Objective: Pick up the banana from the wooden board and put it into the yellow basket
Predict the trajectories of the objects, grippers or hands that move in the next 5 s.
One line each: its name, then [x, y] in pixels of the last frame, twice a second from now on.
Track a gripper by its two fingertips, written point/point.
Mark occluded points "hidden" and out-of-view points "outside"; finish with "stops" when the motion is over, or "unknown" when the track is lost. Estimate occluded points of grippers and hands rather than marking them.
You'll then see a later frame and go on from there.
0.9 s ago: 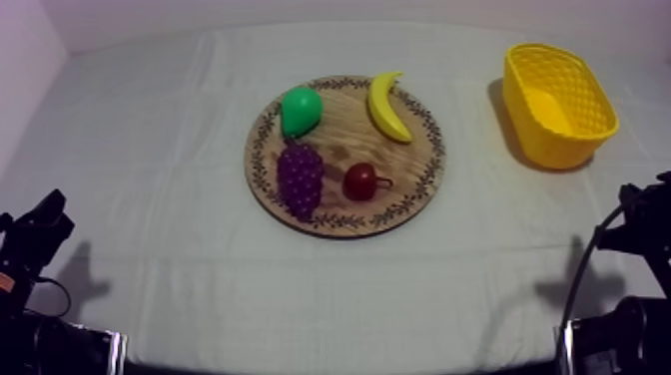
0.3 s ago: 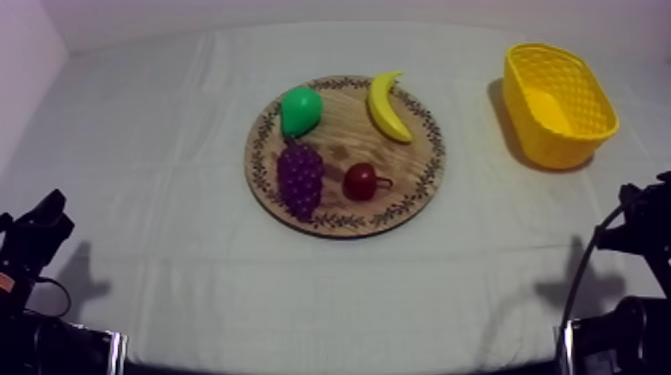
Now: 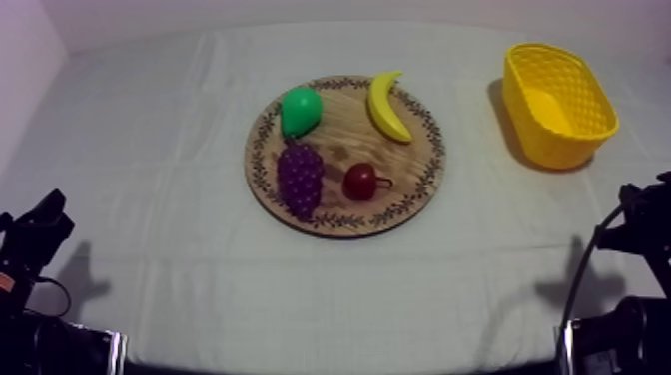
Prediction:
robot's right gripper: [624, 191]/[625, 191] [627, 182]/[629, 182] [625, 76]/[628, 77] outside [445, 28]/[449, 28] [411, 65]/[416, 64] [382, 80]/[429, 72] [373, 92]/[420, 82] [363, 105]/[405, 95] [349, 116]/[386, 106] [359, 108]/[379, 103]

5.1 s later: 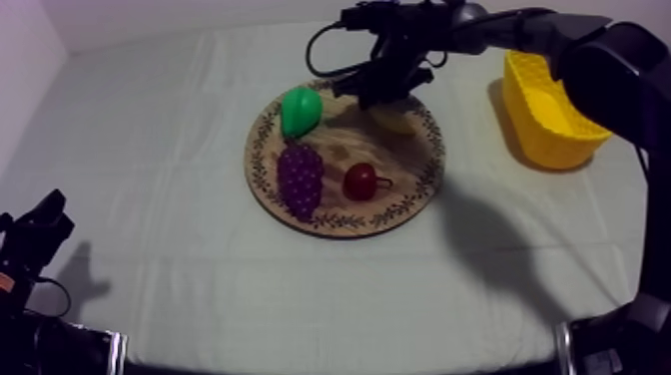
yellow banana: [385, 107] [396, 92] [470, 57] [556, 54] [571, 79] [566, 104] [555, 111] stops
robot's right gripper: [359, 108]/[379, 103] [370, 87]/[392, 82] [443, 44]/[467, 44] [533, 40]/[554, 44] [552, 66]/[572, 70] [544, 90]/[564, 94] [536, 95]/[559, 100] [551, 88]/[566, 92] [597, 109]/[598, 109] [619, 165]/[620, 165] [620, 192]/[621, 192]

